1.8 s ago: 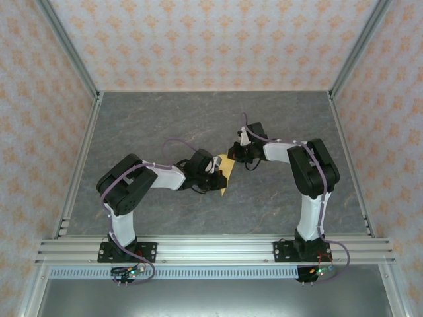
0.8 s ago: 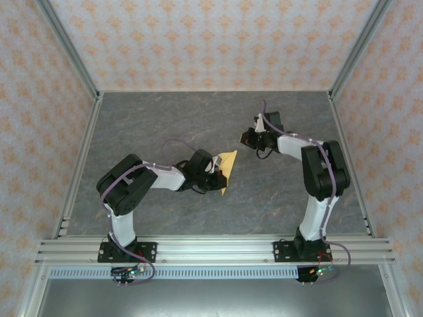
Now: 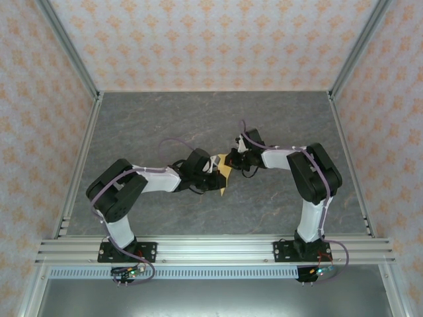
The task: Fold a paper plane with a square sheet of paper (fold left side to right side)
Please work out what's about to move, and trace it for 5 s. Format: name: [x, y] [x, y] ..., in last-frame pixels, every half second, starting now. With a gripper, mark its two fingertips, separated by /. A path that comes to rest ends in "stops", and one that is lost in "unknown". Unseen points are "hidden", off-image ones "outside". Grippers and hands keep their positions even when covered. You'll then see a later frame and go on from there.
robot's left gripper: [225, 185]/[227, 185] [228, 191]/[229, 191] [228, 192]/[229, 192] [227, 193]/[228, 193] [225, 197]/[227, 197] [226, 190]/[228, 190] [227, 183]/[229, 183] [225, 187]/[227, 186] [223, 192]/[226, 192] [223, 196]/[225, 196] [216, 199]/[218, 199]

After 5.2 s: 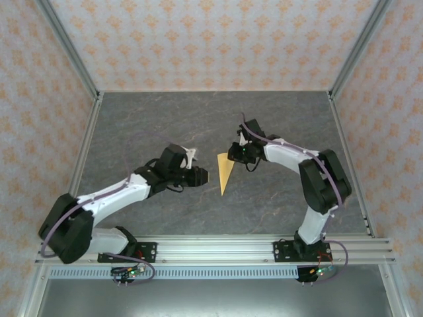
yellow folded paper: [225, 168] [226, 168] [227, 168] [229, 176] [229, 176] [229, 177] [228, 172] [223, 151] [222, 147] [221, 143] [222, 143]
robot's left gripper: [205, 178]/[209, 178] [186, 167]/[194, 166] [180, 166]/[189, 165] [177, 165]/[187, 164] [173, 166]/[189, 164] [169, 164]/[187, 163] [168, 164]/[186, 163] [163, 165]/[186, 164] [161, 166]/[184, 166] [158, 167]/[182, 167] [132, 161]/[155, 152]
robot's right gripper: [230, 157]/[233, 158] [221, 166]/[235, 166] [227, 167]/[228, 167] [239, 178]/[241, 179] [232, 173]/[243, 173] [229, 187]/[240, 186] [228, 187]/[233, 186] [222, 152]/[223, 152] [221, 149]/[222, 149] [220, 151]/[226, 150] [235, 141]/[253, 140]

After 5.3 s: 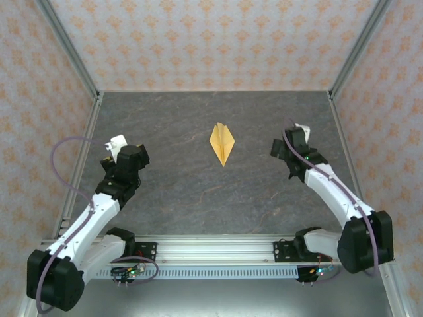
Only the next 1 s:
robot's left gripper: [111, 157]/[136, 148] [118, 156]/[142, 151] [122, 153]/[145, 149]
robot's right gripper: [279, 146]/[304, 151] [290, 148]/[313, 155] [289, 146]/[311, 153]

